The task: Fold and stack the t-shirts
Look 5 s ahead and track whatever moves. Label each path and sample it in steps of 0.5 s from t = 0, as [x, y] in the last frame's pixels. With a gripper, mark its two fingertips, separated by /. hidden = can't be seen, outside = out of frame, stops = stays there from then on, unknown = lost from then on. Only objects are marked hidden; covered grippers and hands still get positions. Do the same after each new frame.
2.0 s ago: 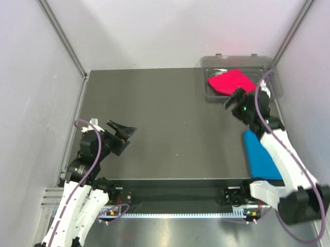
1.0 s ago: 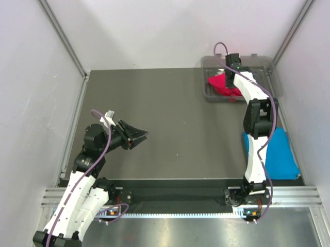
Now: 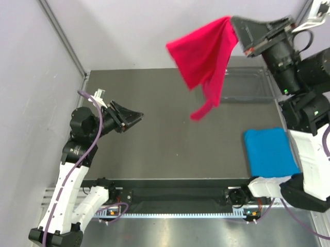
red t-shirt: [206, 59] [176, 128] [172, 137] [172, 137] [172, 137] [172, 137] [172, 136] [171, 129] [163, 99] [166, 105] [160, 129]
robot's left gripper: [141, 117]/[143, 113] [130, 122]/[135, 116] [142, 142]/[147, 137] [166, 146]/[173, 141] [172, 139]/[178, 134] [172, 133]/[175, 130] [170, 127]/[170, 127] [146, 98]/[146, 98] [100, 62]/[100, 62] [107, 95]/[108, 93] [110, 141]/[115, 133]
robot's right gripper: [230, 16]/[230, 16] [159, 81]/[165, 83] [182, 131]/[189, 130] [187, 155]/[193, 155] [184, 154]/[189, 153] [184, 151]/[190, 150] [186, 153]/[189, 152] [197, 134]/[197, 134] [234, 67]/[234, 67] [220, 107]/[220, 107] [208, 150]/[218, 150]

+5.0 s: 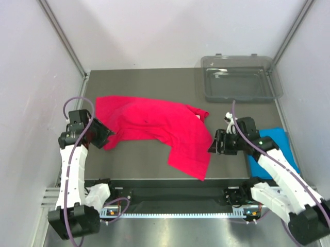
robot's left gripper: [109, 141]/[114, 133] [117, 141]/[125, 134] [98, 135]/[102, 124] [100, 131]/[100, 123] [103, 136]/[103, 129] [106, 141]/[107, 135] [104, 137]/[104, 137] [113, 123]/[113, 123] [118, 126]/[118, 126] [120, 129]/[120, 129] [120, 129]/[120, 129]
robot's right gripper: [209, 151]/[218, 151] [205, 146]/[215, 146] [208, 140]/[216, 142] [206, 137]/[214, 139] [209, 136]/[217, 138] [208, 136]/[216, 138] [209, 144]/[214, 145] [206, 155]/[213, 157] [201, 169]/[208, 171] [199, 171]/[205, 173] [198, 169]/[198, 169]

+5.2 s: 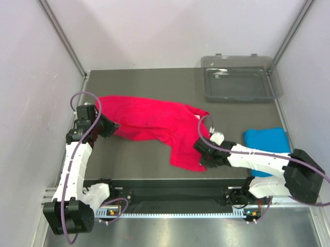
red t-shirt: [160, 127] [171, 107] [177, 96] [163, 123] [160, 140] [164, 143] [167, 146] [166, 150] [165, 152] stops
robot's left gripper: [119, 126]/[119, 126] [102, 63]/[102, 63] [60, 30]/[60, 30] [17, 47]/[17, 47] [85, 64]/[85, 64] [111, 92]/[111, 92] [113, 93]/[113, 93] [107, 100]/[107, 100] [110, 112]/[110, 112] [108, 112]/[108, 112] [107, 113]/[107, 113]
robot's right gripper: [203, 162]/[203, 162] [237, 78]/[237, 78] [295, 68]/[295, 68] [320, 72]/[320, 72] [221, 67]/[221, 67] [221, 91]/[221, 91] [215, 100]/[215, 100] [213, 120]/[213, 120] [212, 133]/[212, 133] [212, 132]/[212, 132] [212, 135]/[212, 135]

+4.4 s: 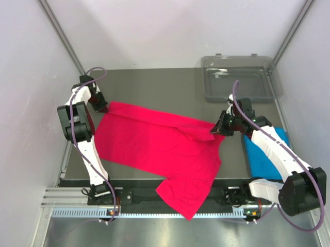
robot's left gripper: [109, 112]/[109, 112] [107, 113]/[107, 113] [106, 113]/[106, 113] [106, 113]/[106, 113] [91, 110]/[95, 108] [117, 109]/[119, 108] [121, 108]/[122, 108] [119, 107]/[120, 107] [119, 107]/[120, 107] [127, 115]/[128, 114] [142, 141]/[144, 140]
robot's right gripper: [212, 132]/[212, 132] [212, 134]/[212, 134] [212, 136]/[212, 136] [213, 140]/[213, 140] [213, 146]/[213, 146] [214, 140]/[221, 144] [216, 125]/[223, 129] [217, 129]/[223, 132] [221, 127]/[225, 129] [222, 125]/[230, 127] [190, 154]/[197, 150]

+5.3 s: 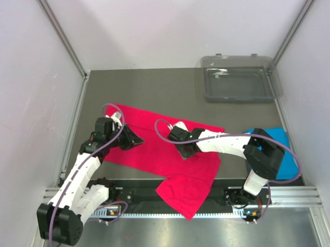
robot's left gripper: [142, 142]/[143, 141] [142, 144]/[143, 143] [146, 141]/[147, 140] [150, 136]/[151, 134] [181, 139]/[183, 137] [186, 130]/[188, 128] [186, 132]/[189, 130] [187, 133]/[189, 132] [175, 128]/[177, 127] [147, 139]/[150, 137] [145, 140]/[148, 139]
robot's right gripper: [187, 154]/[194, 150] [193, 148]/[195, 147] [198, 135]/[200, 134] [198, 123]/[203, 120] [215, 133]/[224, 133] [217, 137]/[226, 138] [218, 138]/[227, 139] [217, 140]/[225, 141] [196, 138]/[198, 138] [189, 138]/[190, 137] [191, 132]/[193, 132]

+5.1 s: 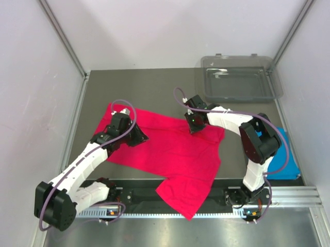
robot's left gripper: [145, 140]/[148, 139] [146, 140]/[149, 138] [147, 139]/[150, 137] [148, 139]/[150, 138] [149, 139]/[151, 138] [150, 140]/[152, 139] [158, 148]/[161, 145] [174, 144]/[176, 143] [175, 148]/[178, 147] [175, 149]/[178, 148] [172, 150]/[176, 148]
robot's right gripper: [191, 132]/[193, 132] [189, 132]/[193, 131] [189, 135]/[192, 134] [191, 137]/[192, 136] [191, 137]/[192, 137] [181, 145]/[181, 145] [185, 154]/[191, 154] [213, 152]/[218, 153] [213, 152]/[217, 154] [212, 152]/[216, 153] [212, 150]/[216, 151]

